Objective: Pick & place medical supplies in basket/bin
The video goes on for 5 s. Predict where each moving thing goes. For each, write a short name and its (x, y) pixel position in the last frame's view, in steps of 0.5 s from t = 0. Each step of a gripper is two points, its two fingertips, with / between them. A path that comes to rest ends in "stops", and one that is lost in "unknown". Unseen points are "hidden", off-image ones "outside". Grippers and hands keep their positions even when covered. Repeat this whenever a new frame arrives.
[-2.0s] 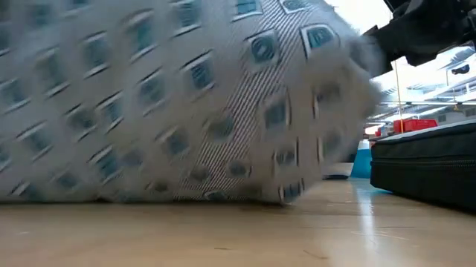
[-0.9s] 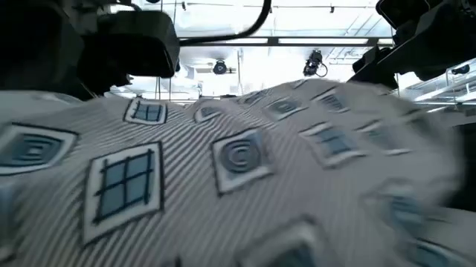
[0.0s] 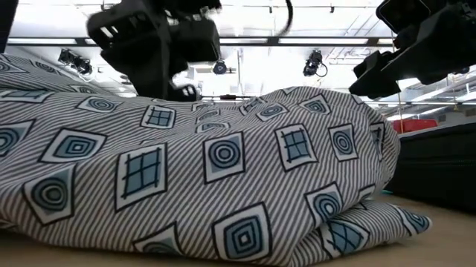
grey striped patterned gown: (186, 171) (186, 172) (182, 164) (184, 164) (189, 168) (198, 175) (223, 151) (238, 133) (180, 91) (167, 50) (220, 48)
robot's left gripper: (188, 141)/(162, 119) (182, 172)/(151, 131) (192, 173)/(168, 134) (173, 145)/(145, 73) (169, 129)/(140, 52) (156, 169)/(110, 95) (160, 204)/(86, 153) (115, 244)/(104, 240) (204, 53)/(199, 45) outside (237, 6)/(237, 3)
robot's right gripper: (381, 78)/(350, 93) (385, 79)/(353, 94) (389, 79)/(355, 95) (390, 81)/(356, 96) (390, 81)/(356, 96) (385, 84)/(353, 98) (383, 85)/(353, 98) (384, 86)/(353, 100) stops

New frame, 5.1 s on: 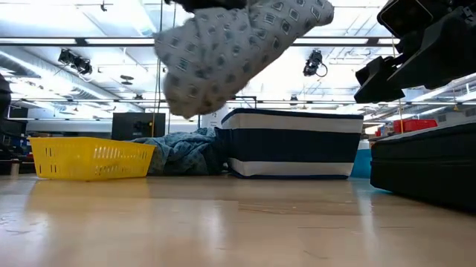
grey striped patterned gown: (232, 50) (266, 57) (292, 70) (279, 113) (286, 125) stops
teal patterned gown: (180, 154) (180, 154) (180, 154) (177, 154) (175, 154) (175, 154) (175, 154) (175, 154) (172, 153) (168, 153) (164, 152)
navy and white striped fabric bin: (291, 144) (291, 144) (291, 144) (281, 142) stops
robot's left gripper: (241, 9)/(241, 7) (264, 25)/(264, 23) (284, 44)/(285, 43) (271, 99)/(272, 98) (276, 94)/(279, 86) (257, 85)/(257, 75) (204, 104)/(208, 109) (184, 123)/(190, 129) (181, 149)/(189, 156) (179, 170)/(186, 178) (178, 160)/(179, 162)
robot's right gripper: (388, 87)/(355, 101) (378, 88)/(350, 99) (370, 85)/(345, 96) (370, 85)/(345, 96) (369, 85)/(344, 97) (371, 88)/(346, 100) (369, 90)/(345, 100) (369, 91)/(345, 100) (369, 89)/(344, 99) (368, 87)/(344, 98) (366, 84)/(343, 95)

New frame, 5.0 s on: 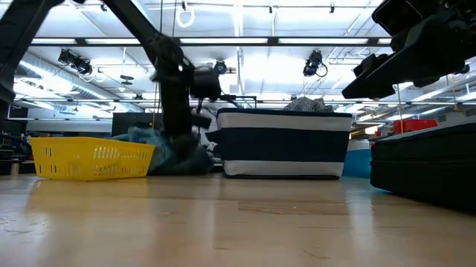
teal patterned gown: (164, 152) (202, 116) (239, 80) (266, 89) (276, 104) (278, 102) (278, 105) (277, 112) stops
robot's left gripper: (178, 160)/(179, 162) (190, 96)/(192, 99) (241, 55)/(242, 56) (277, 87)/(277, 89) (286, 101)/(287, 103) (282, 61)/(285, 67) (285, 56)/(285, 56) (285, 136)/(285, 136) (294, 117)/(294, 117) (292, 44)/(292, 44) outside
robot's right gripper: (366, 84)/(343, 95) (363, 76)/(340, 89) (363, 76)/(340, 89) (363, 76)/(340, 89) (364, 77)/(340, 90) (366, 81)/(342, 93) (365, 81)/(341, 93) (365, 80)/(341, 92) (364, 79)/(341, 92) (364, 78)/(340, 91) (355, 22)/(331, 40)

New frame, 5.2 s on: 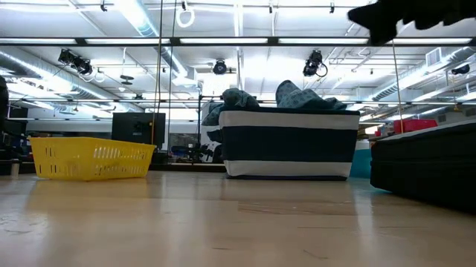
robot's left gripper: outside outside outside (109, 30)/(109, 30) (132, 44)/(132, 44) (155, 72)/(155, 72) (154, 103)/(154, 103) (143, 67)/(143, 67) (130, 56)/(129, 56) (114, 55)/(114, 55) (116, 58)/(115, 58)
robot's right gripper: outside/(345, 17) outside/(380, 17) outside/(406, 16) outside/(440, 18) (456, 0)/(417, 19) (382, 52)/(374, 57) (378, 102)/(371, 106) (379, 106)/(373, 111) (379, 106)/(373, 111) (380, 91)/(372, 97) (376, 56)/(368, 63)

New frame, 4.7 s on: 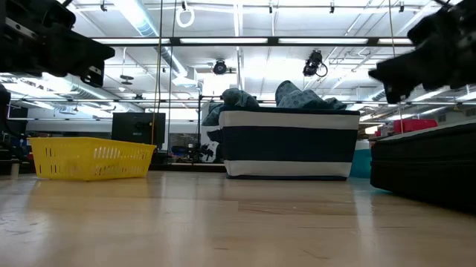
robot's left gripper: (114, 56)/(113, 55) (118, 62)/(117, 61) (117, 64)/(116, 64) (118, 73)/(117, 73) (121, 78)/(120, 77) (119, 73)/(118, 73) (128, 73)/(128, 73) (120, 70)/(120, 70) (125, 70)/(125, 70) stops
robot's right gripper: (376, 71)/(368, 78) (376, 61)/(368, 66) (374, 67)/(369, 71) (389, 59)/(383, 63) stops

